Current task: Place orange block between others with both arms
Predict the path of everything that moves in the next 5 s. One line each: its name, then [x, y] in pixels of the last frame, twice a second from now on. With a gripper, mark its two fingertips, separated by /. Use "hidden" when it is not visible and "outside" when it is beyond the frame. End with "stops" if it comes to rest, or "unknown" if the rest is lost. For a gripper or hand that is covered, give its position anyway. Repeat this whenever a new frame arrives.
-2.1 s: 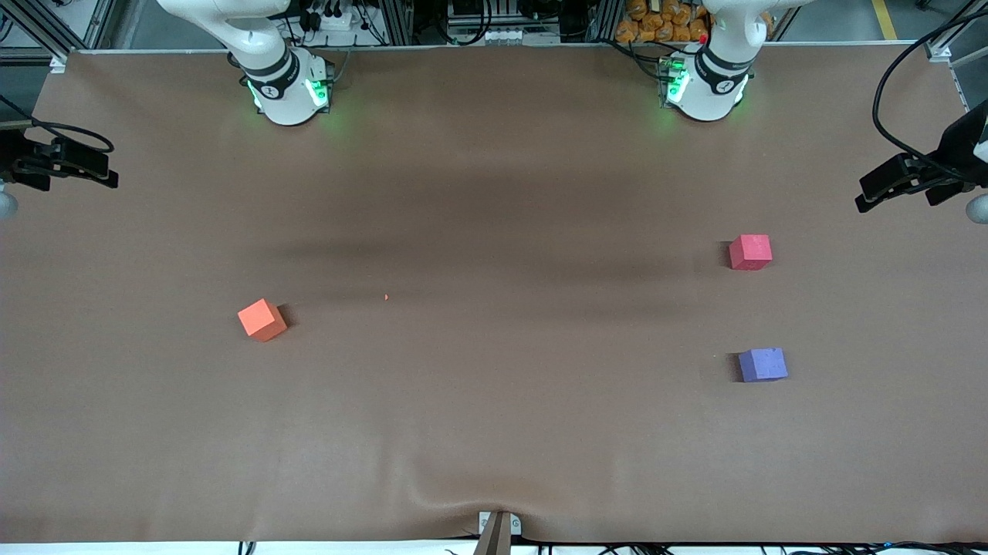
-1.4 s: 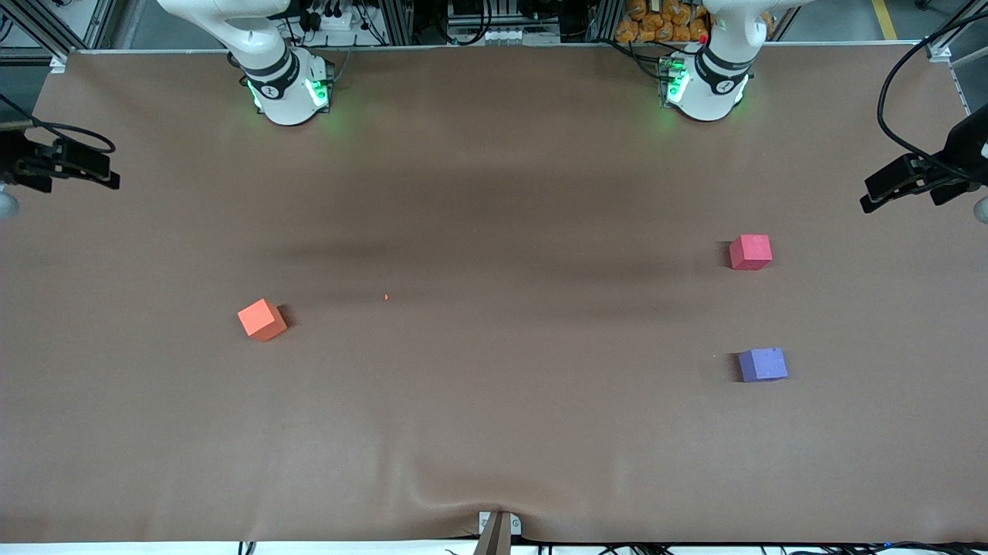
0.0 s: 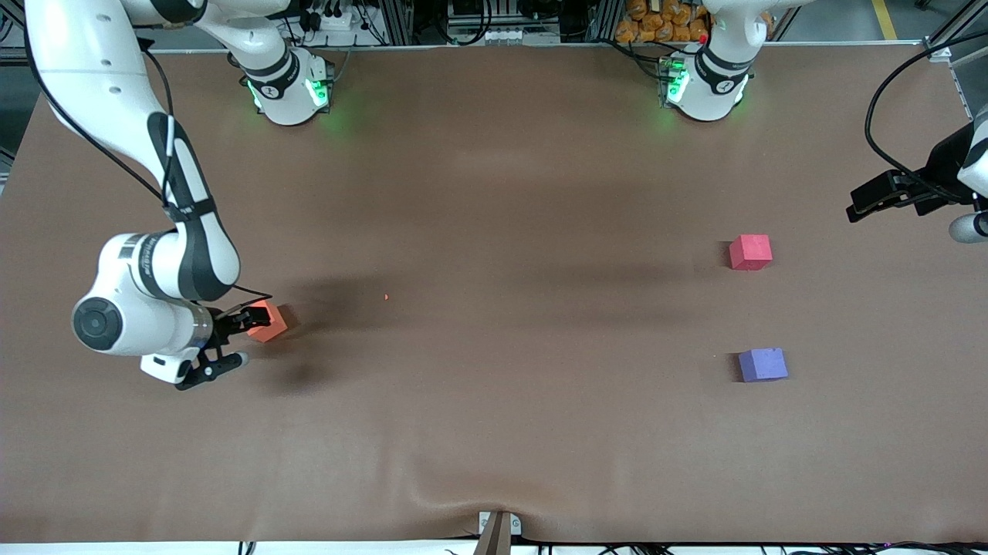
orange block: [262, 321] [262, 321] [264, 321] [268, 323] [296, 330] [390, 310] [468, 289] [516, 281] [539, 284] stops
robot's left gripper: [852, 217]/[914, 210] [846, 222]/[907, 215] [843, 225]/[904, 218] [841, 227]/[901, 220] [839, 230]/[899, 224] [837, 237]/[897, 230] [835, 243]/[893, 237] [833, 245]/[891, 239] [815, 256]/[873, 252] [777, 268]/[833, 267] [674, 267]/[727, 268]
robot's right gripper: [225, 338]/[264, 321] [238, 338]/[273, 319] [250, 335]/[284, 315] [258, 335]/[279, 322] [285, 348]/[304, 337] [376, 324]/[397, 319] [468, 300]/[489, 300] [508, 287]/[528, 291] [528, 288]/[550, 294] [519, 290]/[555, 300] [427, 293]/[470, 303]

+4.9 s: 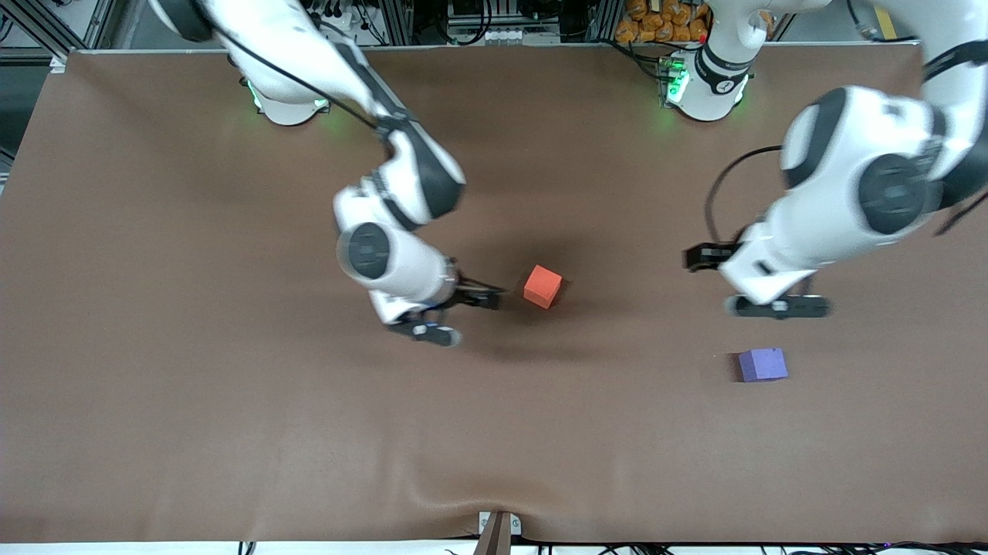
orange block: [542, 287] [542, 287] [542, 287] [542, 287] [542, 287] [546, 288] [678, 304] [759, 302] [764, 307] [755, 308] [755, 308]
robot's left gripper: [692, 267]/[746, 268] [579, 271]/[628, 268] [531, 269]/[573, 283] [525, 275]/[564, 293] [518, 274]/[555, 289] [535, 280]/[558, 288] [664, 304]/[692, 306] [746, 298]/[771, 294] [752, 303]/[775, 299] [742, 304]/[765, 302] [742, 305]/[765, 304]
robot's right gripper: [447, 294]/[489, 304] [312, 290]/[359, 299] [131, 270]/[187, 276] [56, 234]/[115, 238] [45, 200]/[108, 199] [51, 186]/[115, 184] [69, 183]/[130, 180] [57, 176]/[120, 174] [57, 175]/[120, 172] [61, 181]/[124, 178] [60, 186]/[123, 183]

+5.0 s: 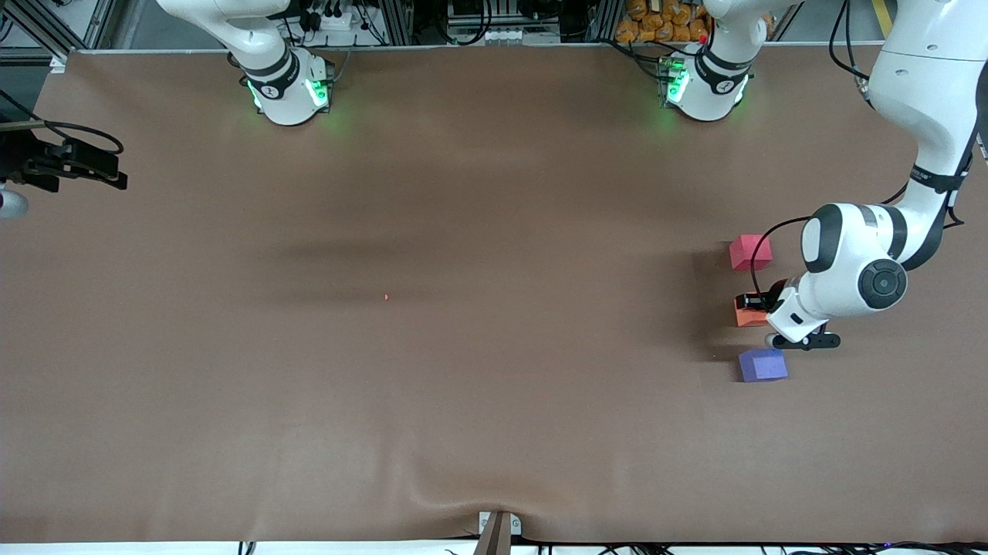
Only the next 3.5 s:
robot's left gripper: [742, 305]/[765, 304] [746, 315]/[787, 313] [811, 311]/[866, 308] [871, 258]/[939, 252] [880, 215]/[949, 209] [883, 209]/[953, 202] [874, 205]/[941, 199] [875, 184]/[941, 177]

